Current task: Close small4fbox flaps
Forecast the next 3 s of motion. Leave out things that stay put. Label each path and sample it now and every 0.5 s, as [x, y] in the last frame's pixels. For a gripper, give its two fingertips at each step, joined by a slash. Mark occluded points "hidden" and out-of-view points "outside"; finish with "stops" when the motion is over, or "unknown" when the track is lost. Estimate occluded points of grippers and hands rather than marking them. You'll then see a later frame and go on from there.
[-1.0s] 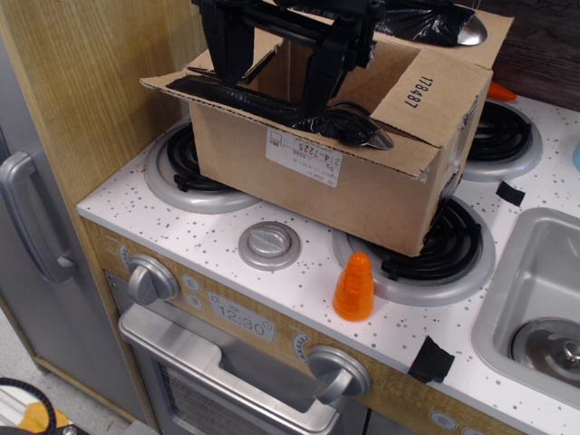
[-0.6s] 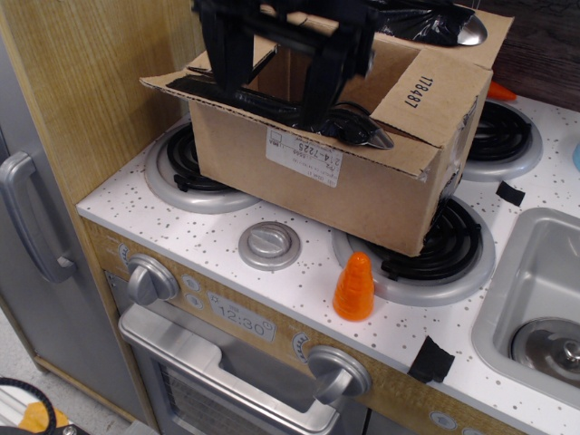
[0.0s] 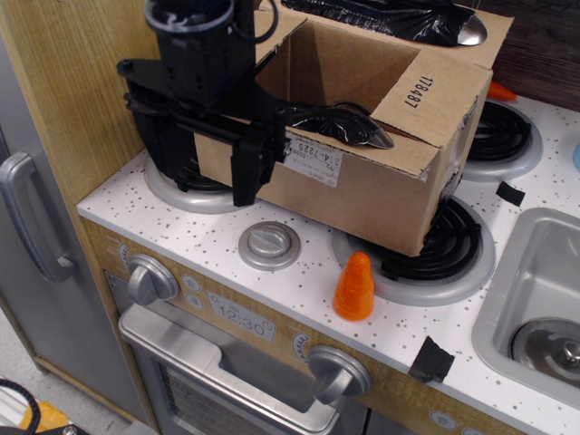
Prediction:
black robot gripper: [169, 176]/[243, 205] [198, 159]/[264, 188] [251, 96]/[308, 129] [293, 57]/[348, 94] [315, 41]/[369, 76] [316, 58]/[369, 85] [312, 76]/[365, 95]

